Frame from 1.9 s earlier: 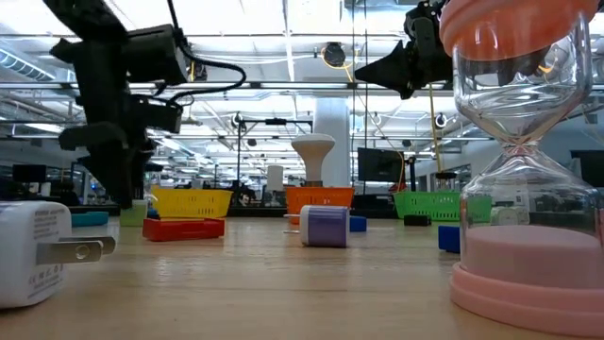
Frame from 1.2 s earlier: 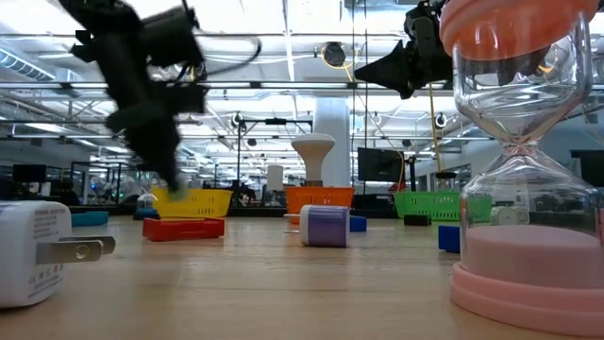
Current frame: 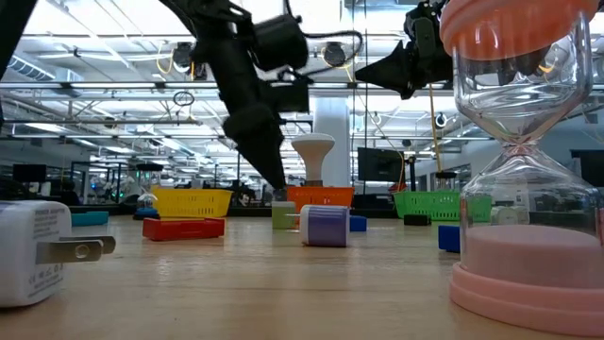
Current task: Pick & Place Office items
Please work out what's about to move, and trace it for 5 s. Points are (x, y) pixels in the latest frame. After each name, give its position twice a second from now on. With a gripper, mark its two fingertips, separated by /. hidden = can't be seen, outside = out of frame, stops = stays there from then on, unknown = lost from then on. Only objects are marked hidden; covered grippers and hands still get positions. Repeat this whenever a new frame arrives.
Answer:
light green block: (284, 215) (284, 215) (283, 215) (283, 215) (283, 215) (283, 215) (284, 209) (286, 179) (304, 174) (317, 191) (330, 193)
robot's left gripper: (284, 189)/(281, 192) (258, 149)/(257, 148) (230, 148)/(230, 147) stops
robot's right gripper: (356, 71)/(356, 71) (357, 75)/(357, 75) (341, 139)/(341, 140) (300, 164)/(309, 168) (287, 180)/(299, 182) (279, 196)/(289, 196) (279, 221)/(286, 218) (276, 155)/(282, 158) (297, 176)/(302, 176) (307, 188)/(311, 187) (328, 196)/(332, 193)

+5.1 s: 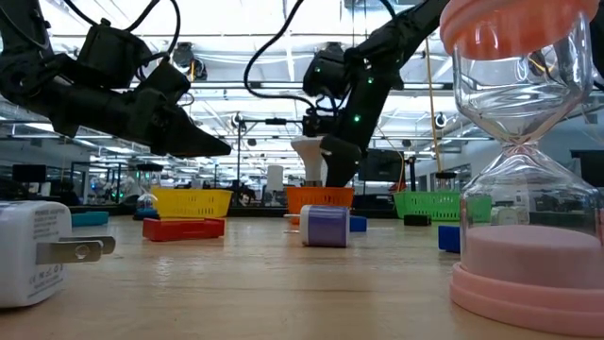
light green block: (333, 194) (316, 181) hidden hidden hidden hidden hidden hidden hidden hidden hidden
robot's right gripper: (330, 196)/(333, 195) (308, 178)/(315, 179) (304, 198)/(313, 199) (305, 199)/(316, 199) (308, 193)/(321, 192) (343, 174)/(344, 173) (341, 187)/(341, 187) (344, 187)/(344, 187) (345, 162)/(345, 162) (359, 133)/(359, 133) (377, 119)/(377, 119)

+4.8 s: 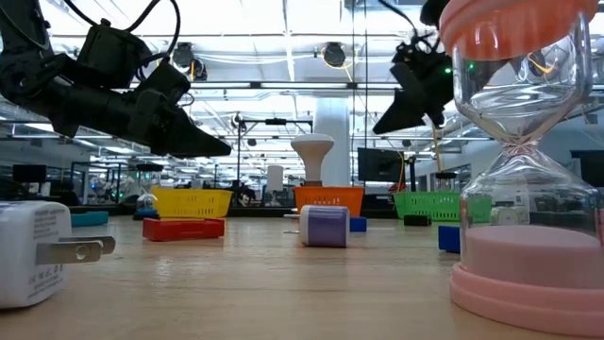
flat teal block: (88, 219) (88, 219) (88, 219) (88, 219) (88, 219) (88, 219) (133, 171) (178, 122) (215, 157) hidden hidden
robot's left gripper: (231, 150)/(230, 149) (233, 146)/(233, 145) (230, 150)/(230, 150) (180, 160)/(180, 160) (84, 188)/(93, 186) (63, 221)/(82, 222) (81, 216)/(88, 216) (182, 115)/(190, 112) (212, 163)/(222, 162) (206, 190)/(217, 189) (205, 202)/(218, 201)
robot's right gripper: (375, 126)/(375, 126) (372, 110)/(372, 110) (370, 105)/(370, 105) (365, 100)/(365, 100) (362, 94)/(362, 94) stops

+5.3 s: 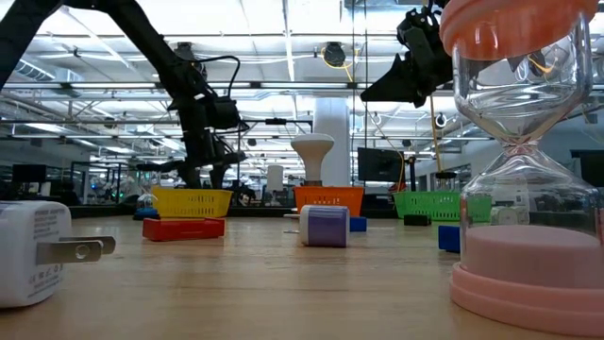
robot's left gripper: (204, 202)/(219, 200) (213, 178)/(224, 177) (241, 134)/(241, 133) (236, 130)/(237, 128) (237, 125)/(237, 124) (237, 124)/(237, 122) (237, 124)/(237, 122) (238, 121)/(238, 120) (239, 109)/(238, 106) (238, 109)/(237, 107) (248, 144)/(247, 142)
robot's right gripper: (362, 93)/(362, 93) (362, 93)/(362, 93) (363, 95)/(363, 95) (356, 72)/(356, 72) (383, 106)/(383, 106) (486, 146)/(487, 146) (507, 169)/(519, 165) (486, 173)/(502, 172) (481, 175)/(502, 173) (454, 182)/(475, 183) (431, 194)/(450, 195)

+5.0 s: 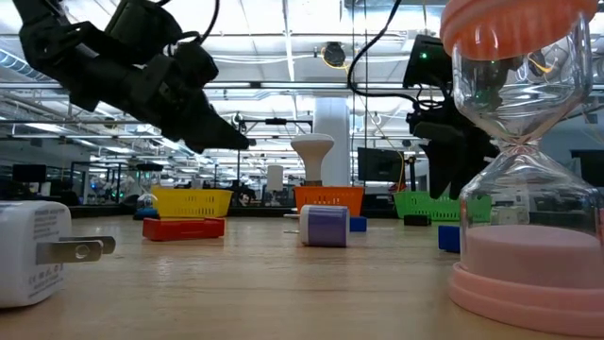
purple and white charger: (324, 226) (324, 226) (326, 226) (348, 225) (354, 225) (355, 225) (356, 225) (359, 225) (362, 225) (343, 209) (262, 182)
robot's left gripper: (248, 144)/(247, 142) (277, 172)/(271, 168) (317, 221)/(300, 232) (319, 233)/(312, 237) (302, 206)/(301, 206) (312, 200)/(314, 198) (326, 205)/(328, 204) (333, 228)/(336, 229) (335, 228)/(336, 228) (334, 227)/(335, 227) (224, 175)/(223, 175)
robot's right gripper: (431, 194)/(450, 195) (407, 177)/(419, 183) (398, 163)/(401, 168) (378, 140)/(378, 142) (379, 142)/(378, 144) (383, 152)/(383, 154) (379, 148)/(378, 150) stops

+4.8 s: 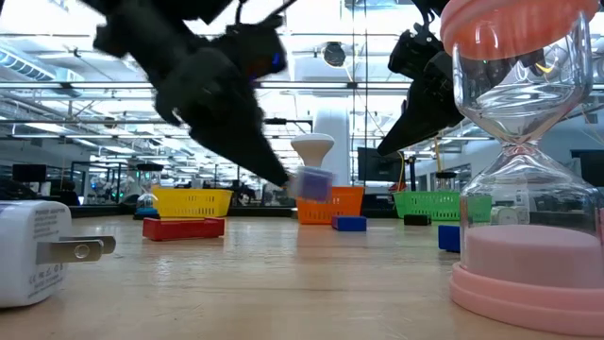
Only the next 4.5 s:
purple and white charger: (311, 184) (190, 178) (167, 200) (158, 209) (162, 213) (164, 216) (186, 216) stops
robot's left gripper: (288, 184)/(287, 184) (173, 167)/(172, 168) (149, 197)/(147, 198) (158, 198)/(148, 201) (164, 178)/(145, 184) (158, 193)/(146, 197) (164, 210)/(164, 215) (190, 196)/(169, 209) (171, 206)/(153, 214) (186, 207)/(185, 207)

